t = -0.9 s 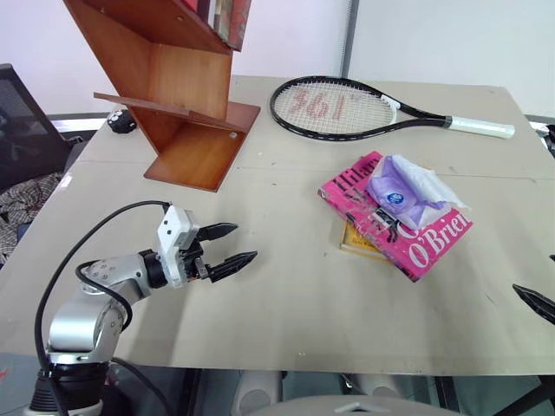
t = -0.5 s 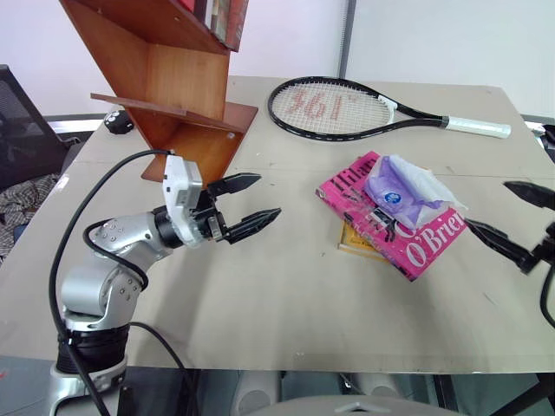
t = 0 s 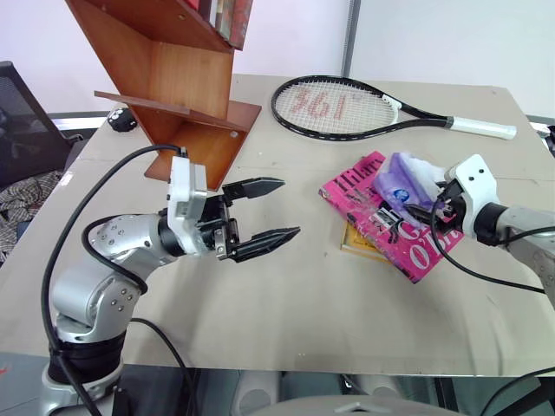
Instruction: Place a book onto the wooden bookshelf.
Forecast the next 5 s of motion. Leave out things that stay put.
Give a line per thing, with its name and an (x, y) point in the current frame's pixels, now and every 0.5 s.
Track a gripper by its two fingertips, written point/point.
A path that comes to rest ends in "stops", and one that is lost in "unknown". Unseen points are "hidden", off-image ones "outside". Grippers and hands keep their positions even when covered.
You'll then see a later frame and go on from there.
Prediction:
purple and white tissue pack: (411, 187) (478, 175) (513, 223) (513, 222) (513, 222) (513, 222) (517, 223) (517, 223) (517, 223) (518, 224) (521, 227)
pink paperback book: (393, 214) (393, 214) (393, 214) (393, 214) (393, 214) (393, 214) (376, 209) (368, 207) (360, 204) stops
left gripper: (284, 183)/(300, 229) (303, 188)/(316, 240) (342, 212)/(354, 278) (308, 201)/(326, 251) (288, 212)/(306, 253) (286, 215)/(304, 257) (280, 217)/(300, 258) (271, 225)/(289, 267) (261, 233)/(278, 275) (274, 221)/(281, 256) (312, 200)/(305, 226)
right gripper: (404, 206)/(423, 181) (477, 198)/(482, 179) (499, 221)/(515, 210) (436, 236)/(468, 222) (436, 240)/(468, 225) (466, 244)/(469, 242) (436, 232)/(440, 229) (441, 254)/(452, 232) (446, 276)/(464, 236) (441, 290)/(460, 243) (435, 296)/(455, 246)

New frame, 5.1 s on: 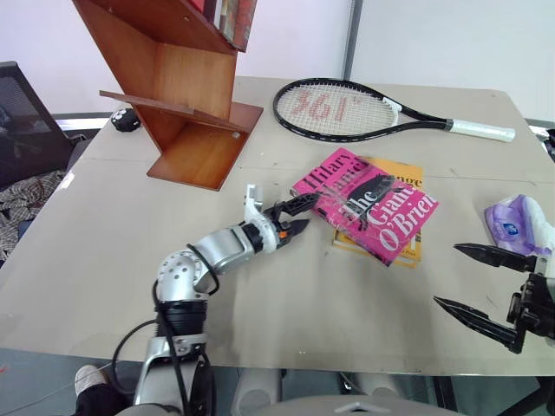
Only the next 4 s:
pink paperback book: (364, 205) (367, 205) (346, 178) (304, 89) (254, 48) (203, 73) (196, 91) (190, 101) (190, 101)
left gripper: (320, 196)/(310, 220) (336, 197)/(330, 211) (320, 179)/(317, 188) (278, 96)/(276, 111) (224, 42)/(223, 66) (190, 64)/(187, 87) (179, 75)/(177, 104) (162, 61)/(171, 124) (235, 43)/(250, 115)
right gripper: (434, 297)/(454, 246) (437, 297)/(461, 246) (432, 288)/(454, 237) (436, 239)/(461, 187) (441, 193)/(470, 142) (435, 189)/(464, 140) (437, 189)/(471, 139) (442, 191)/(476, 141) (447, 191)/(477, 141)

